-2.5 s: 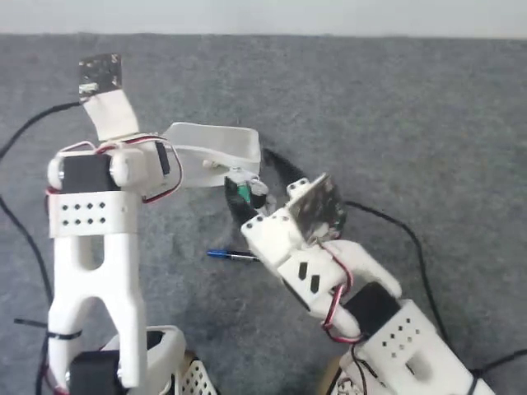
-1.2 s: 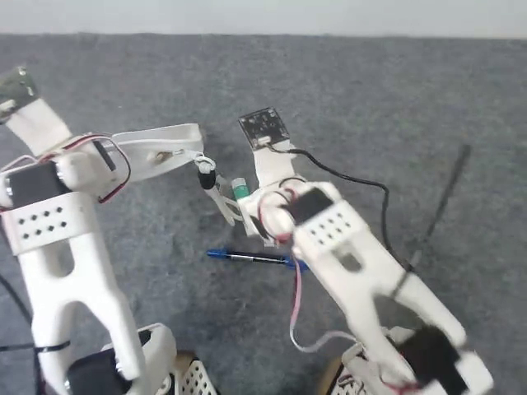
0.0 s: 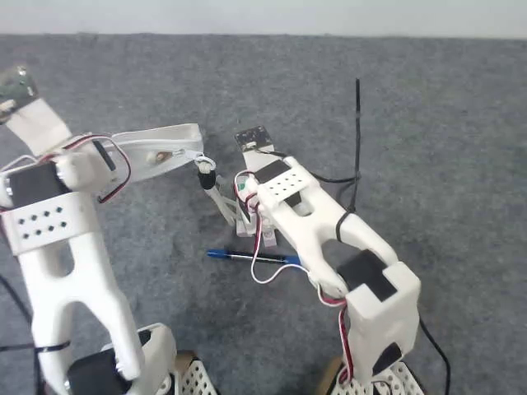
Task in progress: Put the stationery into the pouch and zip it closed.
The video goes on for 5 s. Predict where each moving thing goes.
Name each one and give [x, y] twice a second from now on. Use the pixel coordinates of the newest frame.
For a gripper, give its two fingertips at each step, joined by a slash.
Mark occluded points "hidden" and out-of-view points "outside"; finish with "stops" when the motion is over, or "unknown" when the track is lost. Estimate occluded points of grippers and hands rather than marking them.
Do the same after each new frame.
translucent white zipper pouch: [148, 154] [174, 149] [201, 143] [214, 127] [212, 121] [211, 119] [212, 118] [205, 118] stops
pale purple eraser: [267, 221] [278, 188] [289, 155] [316, 126] [273, 93] [218, 95] [212, 105] [226, 111] [206, 95] [201, 93] hidden
left gripper: [100, 165]/[96, 159] [120, 156]/[117, 149] [139, 147]/[137, 140] [158, 109]/[155, 103] [157, 98]/[154, 92] [156, 98]/[153, 91] [156, 98]/[153, 91] [146, 100]/[143, 93] stops
right gripper: [258, 219]/[277, 213] [265, 190]/[286, 185] [273, 162]/[295, 157] [299, 131]/[329, 133] [255, 99]/[287, 97] [203, 100]/[231, 91] [199, 109]/[223, 100] [211, 114]/[237, 108] [194, 97]/[218, 90] [191, 98]/[213, 86] [196, 109]/[226, 86]

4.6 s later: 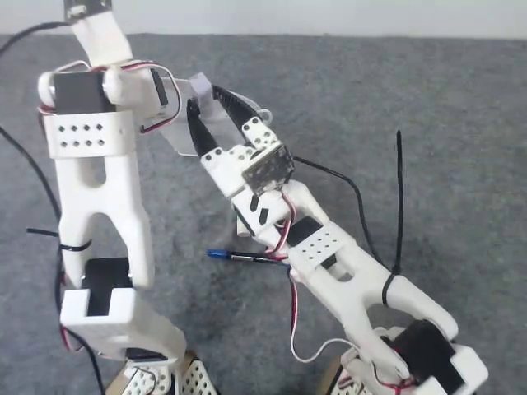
translucent white zipper pouch: [203, 118] [203, 118] [181, 116] [166, 117] [153, 118] [142, 118] [142, 118] [142, 118] [142, 118] [143, 118] [149, 119]
green and white glue stick: [244, 207] [244, 207] [244, 207] [244, 207] [244, 207] [248, 206] [268, 203] [288, 200] [289, 200] [283, 192] [279, 195]
left gripper: [146, 100]/[143, 93] [146, 100]/[143, 93] [124, 102]/[121, 95] [110, 105]/[107, 99] [97, 109]/[94, 103] [87, 112]/[83, 106] [87, 112]/[83, 106] [87, 112]/[83, 106] [87, 112]/[83, 106] [89, 113]/[84, 107] [96, 111]/[91, 105]
right gripper: [191, 100]/[213, 86] [198, 112]/[229, 86] [227, 158]/[257, 137] [235, 176]/[265, 158] [236, 187]/[267, 172] [242, 196]/[272, 183] [260, 194]/[285, 185] [278, 193]/[298, 187] [279, 192]/[297, 187] [272, 183]/[291, 178] [267, 183]/[287, 177]

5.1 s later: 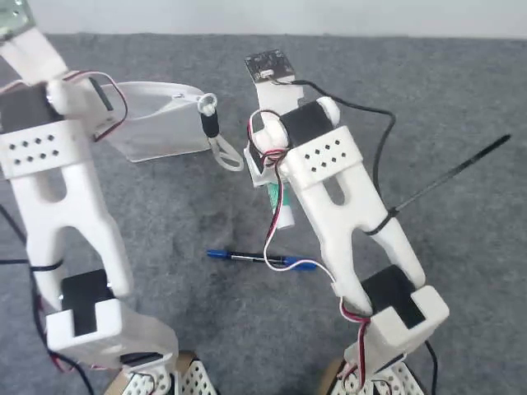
translucent white zipper pouch: [151, 119] [155, 119] [159, 119] [165, 119] [168, 119] [169, 119] [169, 119] [171, 119] stops
green and white glue stick: [278, 196] [269, 192] [259, 190] [248, 184] [237, 161] [216, 116] [186, 76] [185, 86] hidden hidden hidden
left gripper: [97, 110]/[93, 105] [102, 110]/[98, 104] [107, 109]/[103, 103] [113, 109]/[110, 102] [117, 110]/[114, 103] stops
right gripper: [266, 184]/[287, 178] [256, 184]/[277, 177] [244, 187]/[267, 178] [233, 182]/[255, 172] [221, 154]/[247, 146] [199, 109]/[228, 101] [169, 67]/[197, 61] [170, 79]/[195, 71] [171, 98]/[197, 81] [170, 116]/[199, 89] [192, 116]/[228, 87]

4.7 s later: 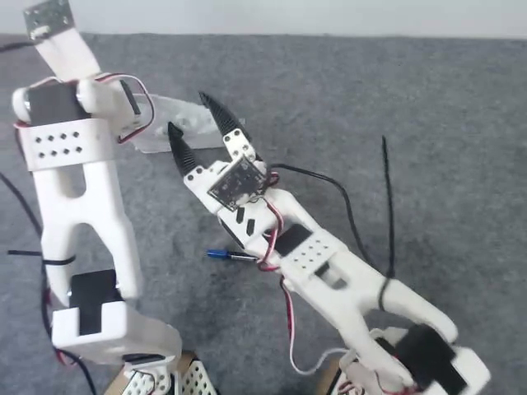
translucent white zipper pouch: [173, 123] [172, 120] [164, 120] stops
blue and black marker: [263, 258] [263, 258] [263, 258] [263, 258] hidden hidden hidden [267, 295] [273, 298] [276, 301] [273, 291]
left gripper: [121, 111]/[118, 105] [121, 111]/[118, 105] [112, 112]/[108, 106] stops
right gripper: [170, 123]/[200, 91] [207, 111]/[246, 85] [220, 175]/[256, 150] [217, 239]/[249, 215] [224, 267]/[251, 239] [228, 272]/[251, 246] [234, 276]/[251, 257] [239, 278]/[251, 265] [241, 278]/[252, 267] [243, 277]/[253, 267] [248, 275]/[259, 265]

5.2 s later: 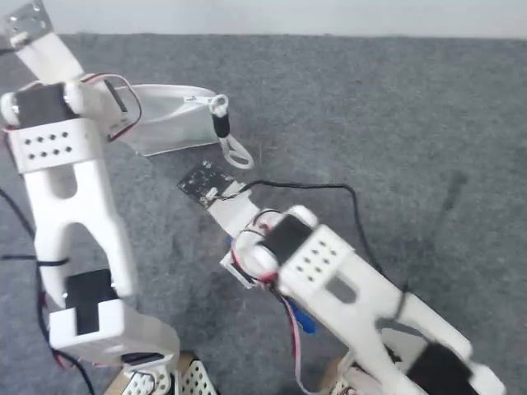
translucent white zipper pouch: [162, 118] [166, 119] [170, 120] [172, 120] [172, 120] [173, 121] stops
blue and black marker: [270, 285] [244, 213] [218, 142] [195, 92] [184, 90] [188, 109] hidden hidden hidden hidden hidden
left gripper: [110, 112]/[106, 106] [115, 112]/[111, 106] [120, 113]/[116, 106] [123, 113]/[119, 106] [123, 113]/[120, 106] [124, 113]/[120, 106] stops
right gripper: [250, 273]/[262, 264] [230, 199]/[247, 191] [209, 124]/[233, 119] [187, 70]/[211, 66] [172, 71]/[189, 66] [171, 105]/[189, 91] [180, 130]/[215, 93] [207, 166]/[244, 135] [235, 184]/[273, 153] [232, 175]/[272, 147] [234, 164]/[274, 137]

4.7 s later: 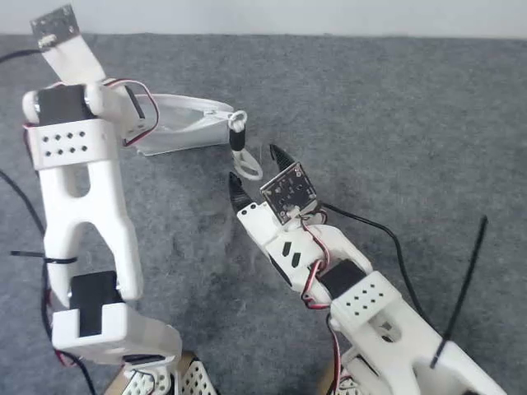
right gripper: [231, 172]/[271, 145] [236, 158]/[277, 132] [226, 140]/[267, 116] [225, 130]/[253, 115] [227, 125]/[247, 115] [231, 128]/[252, 116] [230, 136]/[253, 120] [226, 144]/[249, 127] [226, 142]/[248, 125] [225, 137]/[249, 120] [224, 133]/[249, 118]

